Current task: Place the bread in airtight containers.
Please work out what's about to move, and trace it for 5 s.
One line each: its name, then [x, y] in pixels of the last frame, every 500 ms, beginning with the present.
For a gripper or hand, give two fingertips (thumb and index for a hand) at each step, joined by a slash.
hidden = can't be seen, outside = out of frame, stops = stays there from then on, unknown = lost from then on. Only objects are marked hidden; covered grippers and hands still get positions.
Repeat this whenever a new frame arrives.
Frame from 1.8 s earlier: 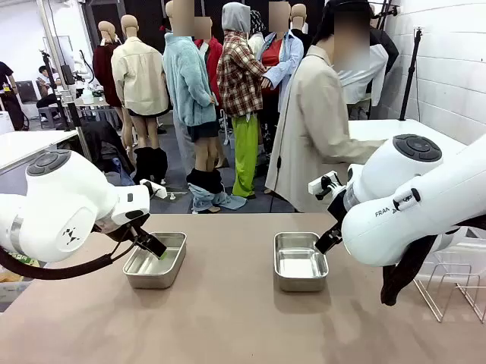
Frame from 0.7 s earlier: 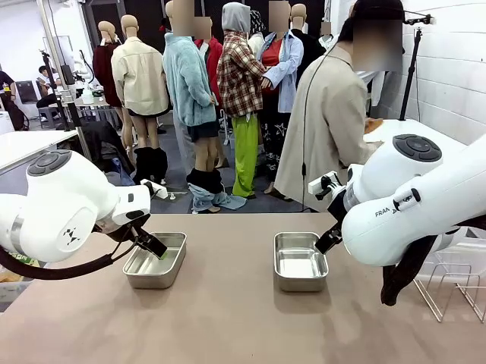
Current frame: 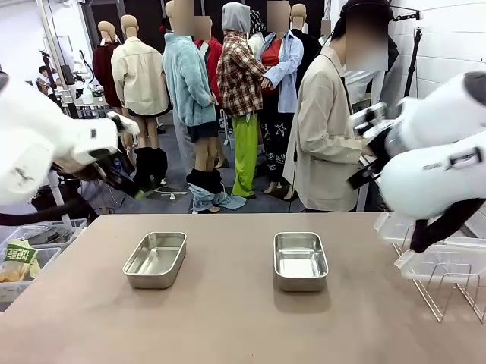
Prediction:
golden croissant: hidden [403, 158] [397, 152] [394, 149] [396, 150] [392, 149] [381, 147] [371, 145] [339, 149] [279, 159] [257, 170]
golden croissant: hidden [388, 144] [387, 144] [385, 144] [384, 144] [382, 144] [379, 141] [376, 139] [352, 144] [306, 156] [289, 169]
perforated metal tray: hidden [400, 155] [400, 155] [400, 155] [400, 155] [395, 154] [382, 152] [369, 149] [339, 152] [284, 161] [261, 172]
metal tongs: hidden [392, 153] [399, 156] [404, 158] [404, 160] [397, 159] [377, 156] [357, 153] [313, 152] [254, 158] [228, 166]
hand on the left: outside [382, 148]/[387, 150] [387, 149]/[393, 151] [391, 151]/[397, 153] [394, 156]/[398, 161] [389, 159]/[390, 166] [367, 157]/[365, 164] [345, 155]/[341, 162] [298, 152]/[292, 158] [239, 155]/[233, 162] [219, 160]/[213, 166]
hand on the right: outside [382, 142]/[393, 140] [383, 143]/[393, 141] [378, 141]/[387, 139] [369, 139]/[376, 138] [367, 140]/[373, 139] [369, 137]/[376, 136] [370, 133]/[378, 133] [357, 139]/[365, 140] [316, 152]/[325, 155] [306, 166]/[315, 168]
robot's left gripper: [135, 195]/[111, 179] [55, 181]/[23, 169] outside stops
robot's right gripper: [389, 166]/[359, 181] outside/[463, 156] outside stops

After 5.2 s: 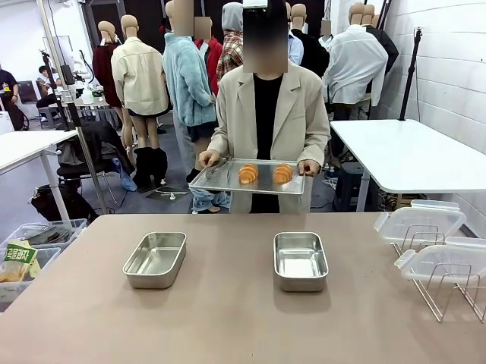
golden croissant: [248, 174] [248, 183] [243, 190] [244, 198] [246, 196] [268, 187] stops
golden croissant: [283, 174] [287, 183] [284, 189] [286, 195] [287, 193] [308, 186] [307, 183] stops
perforated metal tray: [251, 176] [251, 186] [247, 193] [248, 200] [250, 198] [273, 190] stops
metal tongs: [217, 170] [215, 179] [207, 188] [207, 193] [211, 190] [235, 183] stops
hand on the left: [211, 162]/[205, 167] [204, 173]/[196, 177] [190, 183]/[183, 187] [190, 189]/[182, 193] [194, 187]/[187, 190] [216, 180]/[210, 184] [218, 179]/[210, 183] [217, 178]/[211, 182] [218, 179]/[211, 183] [222, 178]/[213, 184] [225, 178]/[212, 185]
hand on the right: [301, 171]/[311, 174] [305, 180]/[315, 184] [305, 186]/[314, 187] [302, 190]/[313, 192] [304, 187]/[314, 190] [322, 181]/[333, 184] stops
robot's left gripper: outside outside outside outside outside [33, 179]/outside [87, 198]/[53, 190] [93, 202]/[59, 196] [107, 217]/[74, 214] [115, 235]/[82, 234] [117, 248]/[84, 248]
robot's right gripper: outside outside outside outside outside outside/[444, 142] [383, 166]/[350, 172] [378, 176]/[346, 183] [361, 203]/[330, 205] [351, 228]/[320, 226] [355, 238]/[322, 234]

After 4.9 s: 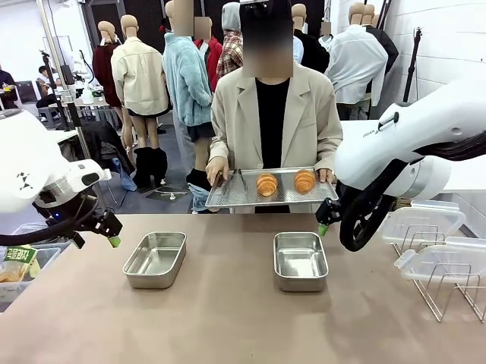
hand on the left: [226, 178]/[213, 185] [224, 178]/[211, 184] [223, 178]/[210, 183] [222, 177]/[210, 183] [220, 175]/[208, 182] [221, 176]/[208, 182] [222, 177]/[209, 183] [221, 178]/[208, 184] [220, 177]/[207, 183] [228, 173]/[213, 180] [238, 174]/[221, 178]
robot's left gripper: [116, 246]/[84, 245] [123, 254]/[91, 255] [131, 260]/[100, 259] [136, 265]/[106, 262] [138, 275]/[109, 274] [140, 274]/[112, 272] [137, 276]/[119, 274] [132, 276]/[128, 275] stops
robot's right gripper: [355, 236]/[323, 232] [351, 247]/[319, 244] [347, 256]/[315, 255] [347, 257]/[314, 259] [345, 261]/[312, 262] [343, 263]/[310, 264] [336, 264]/[315, 264] [327, 264]/[323, 265] stops

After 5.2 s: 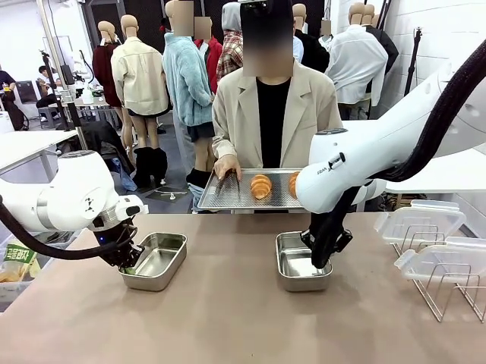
stainless steel container: [153, 262] [160, 243] [154, 228] stops
stainless steel container: [304, 261] [299, 241] [298, 223] stops
golden croissant: [260, 187] [260, 187] [260, 188] [259, 189] [258, 183] [268, 187] [287, 213] [288, 215] [289, 220] stops
golden croissant: [298, 184] [298, 185] [297, 184] [296, 184] [296, 185] [299, 184] [303, 183] [300, 183] [296, 183] [289, 185] [283, 186]
perforated metal tray: [264, 189] [264, 189] [263, 190] [262, 191] [261, 191] [265, 190] [273, 190] [269, 191] [262, 190] [256, 191] [250, 192]
metal tongs: [229, 184] [235, 174] [250, 169] [253, 173] [250, 167] [256, 170] [273, 189] [263, 181] [248, 174] [238, 175] [230, 178]
hand on the left: [239, 179]/[221, 179] [244, 171]/[227, 173] [256, 162]/[240, 170] [256, 163]/[243, 172] [249, 155]/[240, 169] [256, 157]/[246, 172] [276, 174]/[263, 191] [264, 169]/[253, 185] [246, 167]/[238, 179] [236, 168]/[229, 180] [229, 170]/[221, 182]
robot's left gripper: [131, 277]/[131, 276] [139, 261]/[138, 261] [129, 242]/[128, 242] stops
robot's right gripper: [326, 263]/[325, 263] [322, 246]/[320, 246] [321, 224]/[319, 224] stops

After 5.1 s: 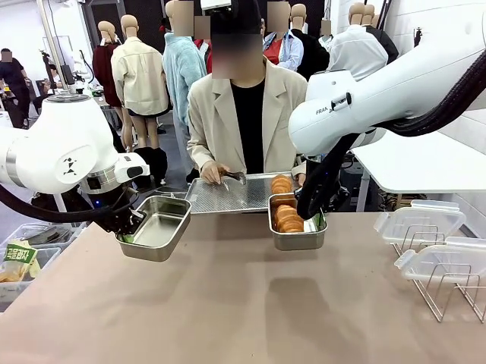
stainless steel container: [298, 221] [298, 227] [298, 239] [299, 249] [300, 254] stops
golden croissant: [289, 221] [289, 227] [290, 239] [291, 249] [291, 253] stops
golden croissant: [282, 187] [290, 189] [294, 190] [294, 190] [293, 189] [294, 188] [295, 188] [287, 186] [269, 180] [250, 173] [211, 172]
perforated metal tray: [249, 193] [256, 194] [260, 194] stops
metal tongs: [228, 178] [240, 178] [250, 177] [255, 177] [260, 174] [267, 172] [274, 173] [269, 173] [253, 168] [237, 164] [204, 164]
hand on the left: [228, 170]/[219, 183] [241, 169]/[231, 182] [250, 168]/[240, 181] [254, 167]/[244, 180] [257, 166]/[249, 179] [263, 163]/[257, 177] [269, 162]/[266, 176] [263, 162]/[261, 175] [250, 159]/[246, 172] [237, 156]/[231, 169] [209, 157]/[198, 165]
hand on the right: [301, 184]/[309, 187] outside outside outside outside outside outside outside outside outside [317, 187]/[324, 189]
robot's right gripper: [321, 224]/[319, 224] [321, 224]/[319, 224] [320, 244]/[319, 244] [322, 254]/[321, 254] [329, 253]/[317, 253] [341, 249]/[313, 249] [342, 250]/[312, 250] [342, 249]/[312, 250] [355, 239]/[323, 241] stops

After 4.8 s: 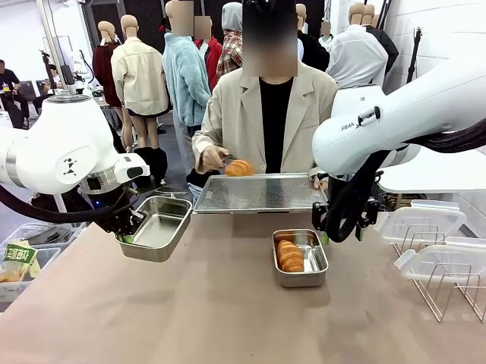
stainless steel container: [154, 228] [154, 228] [154, 228] [154, 228] [154, 228] [154, 228] [153, 233] [150, 239] [150, 248] [150, 257] [150, 262]
golden croissant: [239, 169] [168, 175] [163, 220] [156, 231] [156, 231] [156, 231] [154, 235] [153, 241] [152, 250] [152, 258] [152, 263]
perforated metal tray: [260, 193] [260, 193] [263, 194] [257, 196] [242, 197] [238, 199] [244, 195] [253, 192] stops
metal tongs: [228, 162] [167, 168] [164, 196] [210, 168] [246, 187] [238, 188] [247, 185] [257, 184] stops
hand on the left: [229, 155]/[222, 167] [179, 162]/[163, 162] [174, 178]/[155, 187] [210, 159]/[201, 171] [237, 179]/[235, 189] [229, 180]/[226, 190] [235, 177]/[232, 188] [243, 174]/[240, 186] [234, 177]/[229, 186] [219, 180]/[211, 186] [210, 181]/[200, 187]
hand on the right: [317, 187]/[324, 189] [317, 187]/[324, 189] [318, 186]/[326, 188] [314, 187]/[322, 189] [294, 190]/[303, 192] [289, 192]/[297, 194] [296, 188]/[304, 190] [305, 184]/[312, 187] [309, 185]/[316, 187] stops
robot's left gripper: [130, 244]/[129, 244] [130, 244]/[129, 244] [130, 244]/[129, 244] [130, 244]/[129, 244] [130, 244]/[129, 244] [130, 244]/[129, 244] [130, 244]/[129, 244] [127, 255]/[126, 255] [130, 271]/[129, 271] [129, 279]/[128, 279] [134, 279]/[125, 279]

